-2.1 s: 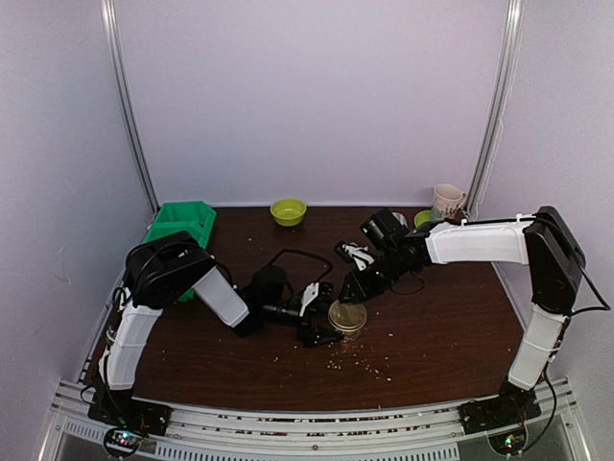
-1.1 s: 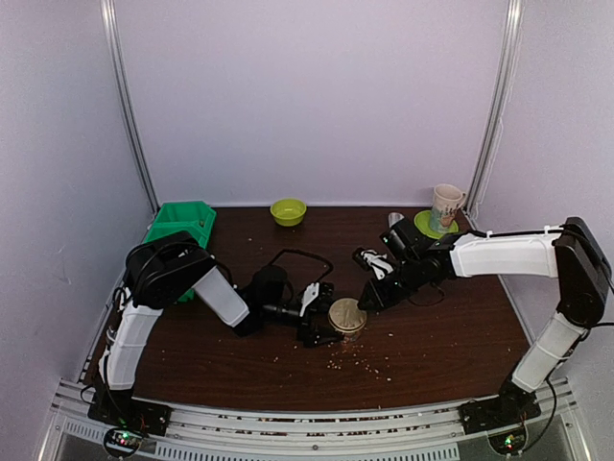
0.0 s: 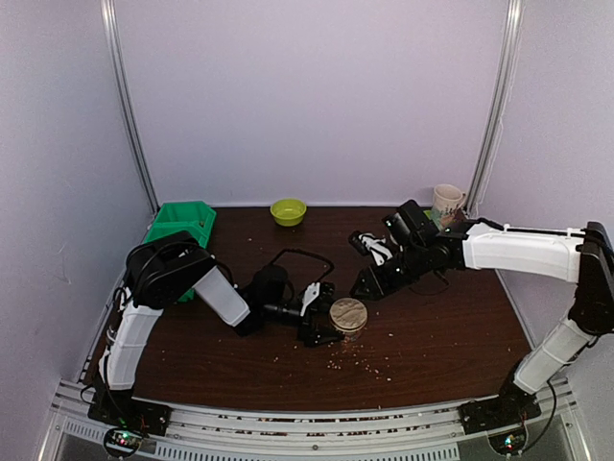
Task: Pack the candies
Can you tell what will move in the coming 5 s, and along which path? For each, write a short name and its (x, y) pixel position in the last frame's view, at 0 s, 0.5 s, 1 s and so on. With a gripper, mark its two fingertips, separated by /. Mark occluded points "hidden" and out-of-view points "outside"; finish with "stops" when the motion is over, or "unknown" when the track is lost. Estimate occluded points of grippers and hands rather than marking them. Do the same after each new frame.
robot's right gripper: (352, 295)/(359, 292) (340, 291)/(349, 288) (339, 293)/(347, 290) (341, 298)/(347, 296) (344, 298)/(348, 297) (353, 302)/(357, 301) (363, 309)/(365, 309) (365, 323)/(367, 323) (360, 311)/(367, 308) (341, 289)/(350, 286) (340, 296)/(347, 294)

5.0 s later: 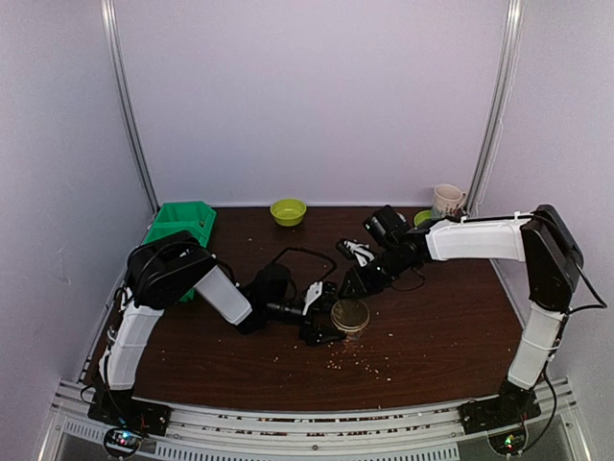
robot's right gripper: (340, 296)/(347, 294) (344, 297)/(349, 296) (352, 298)/(354, 298) (362, 306)/(363, 305) (366, 314)/(368, 313) (363, 310)/(382, 298) (354, 321)/(374, 294) (345, 314)/(363, 284) (342, 326)/(354, 293) (340, 323)/(354, 293) (340, 321)/(354, 294)

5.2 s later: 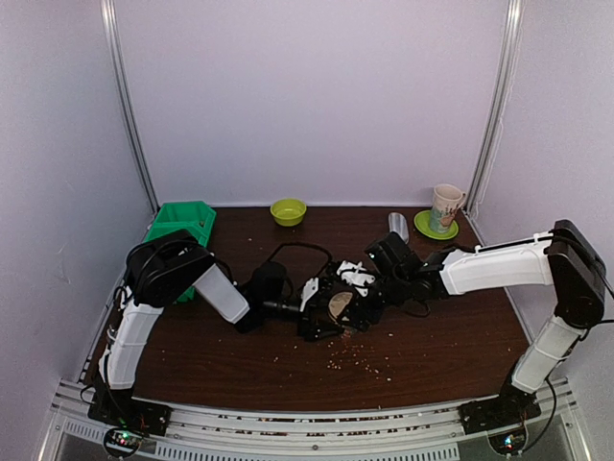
clear candy jar: (345, 319) (347, 312) (347, 310) (347, 309) (346, 317) (345, 326) stops
gold jar lid: (345, 307) (347, 302) (347, 300) (347, 299) (346, 306) (345, 315) stops
robot's left gripper: (340, 307)/(341, 332) (340, 303)/(344, 327) (338, 301)/(343, 325) (338, 300)/(344, 323) (338, 306)/(339, 332) (343, 317)/(337, 343) stops
robot's right gripper: (339, 319)/(354, 293) (337, 311)/(359, 291) (332, 308)/(359, 291) (341, 302)/(371, 279) (352, 322)/(368, 288) (347, 330)/(358, 294) (338, 333)/(346, 297) (336, 333)/(344, 299) (336, 335)/(344, 300) (339, 337)/(347, 305) (340, 334)/(349, 305)

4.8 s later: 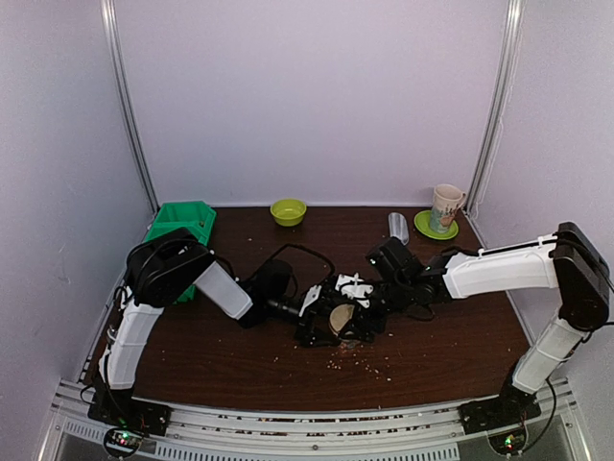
robot's right gripper: (340, 336)/(348, 306) (337, 329)/(353, 302) (332, 324)/(351, 299) (330, 323)/(348, 298) (328, 321)/(349, 298) (330, 326)/(353, 297) (343, 329)/(355, 294) (341, 329)/(350, 294) (337, 330)/(345, 296) stops

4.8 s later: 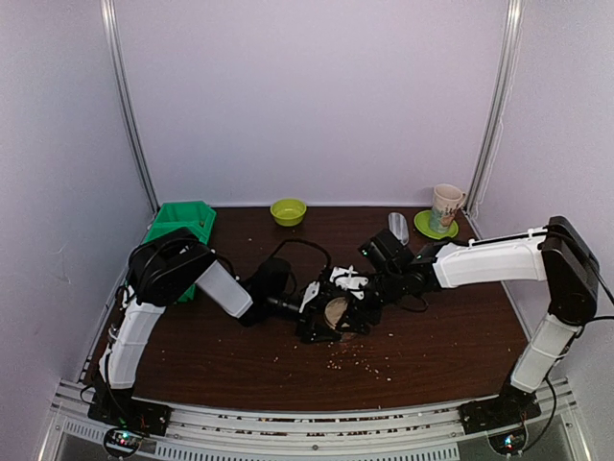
clear candy jar: (342, 323) (342, 323) (344, 323) (346, 321) (363, 314) (369, 299) (359, 287) (348, 282) (341, 279) hidden hidden
gold jar lid: (342, 312) (342, 313) (343, 312) (345, 309) (362, 303) (369, 288) (359, 276) (348, 271) (342, 267) hidden hidden
robot's left gripper: (344, 313)/(340, 340) (344, 313)/(339, 340) (344, 313)/(339, 339) (345, 311)/(340, 340) (344, 306)/(343, 338) (328, 302)/(333, 333) (287, 284)/(308, 310) (275, 266)/(303, 290) (322, 235)/(351, 262) (344, 262)/(365, 286) (339, 260)/(354, 279)
robot's right gripper: (338, 327)/(347, 298) (335, 326)/(350, 299) (333, 324)/(352, 300) (333, 323)/(355, 300) (353, 313)/(377, 294) (366, 297)/(392, 281) (325, 273)/(354, 258) (342, 255)/(374, 241) (411, 263)/(447, 258) (426, 263)/(463, 262) (420, 267)/(456, 266)

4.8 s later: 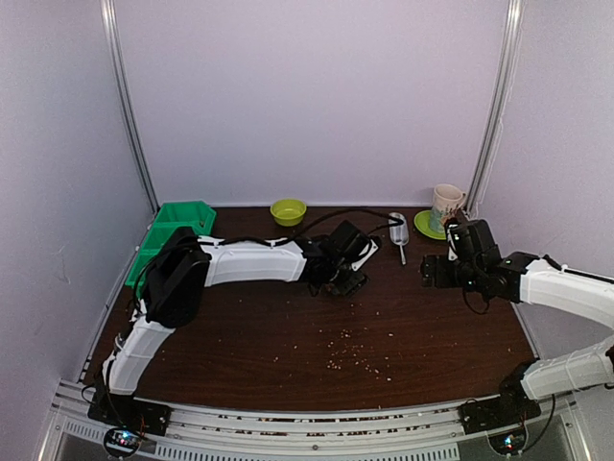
clear candy jar: hidden hidden hidden (285, 255) (285, 256) (285, 256) hidden hidden (244, 252) stops
gold jar lid: hidden hidden hidden (284, 246) (284, 246) hidden hidden hidden (242, 240) stops
robot's left gripper: (341, 260)/(358, 281) (324, 260)/(338, 276) (277, 249)/(293, 262) (262, 254)/(280, 268) (268, 224)/(298, 246) (279, 236)/(303, 262) (261, 239)/(280, 259) (229, 242)/(251, 261) (219, 222)/(252, 240) (176, 230)/(214, 245) (122, 261)/(162, 267)
robot's right gripper: (422, 267)/(458, 266) (415, 267)/(450, 267) (410, 270)/(445, 269) (407, 272)/(442, 271) (403, 277)/(437, 275) (402, 278)/(436, 275) (396, 280)/(430, 277) (392, 279)/(426, 275) (407, 269)/(443, 263) (445, 250)/(484, 244) (468, 258)/(506, 252)

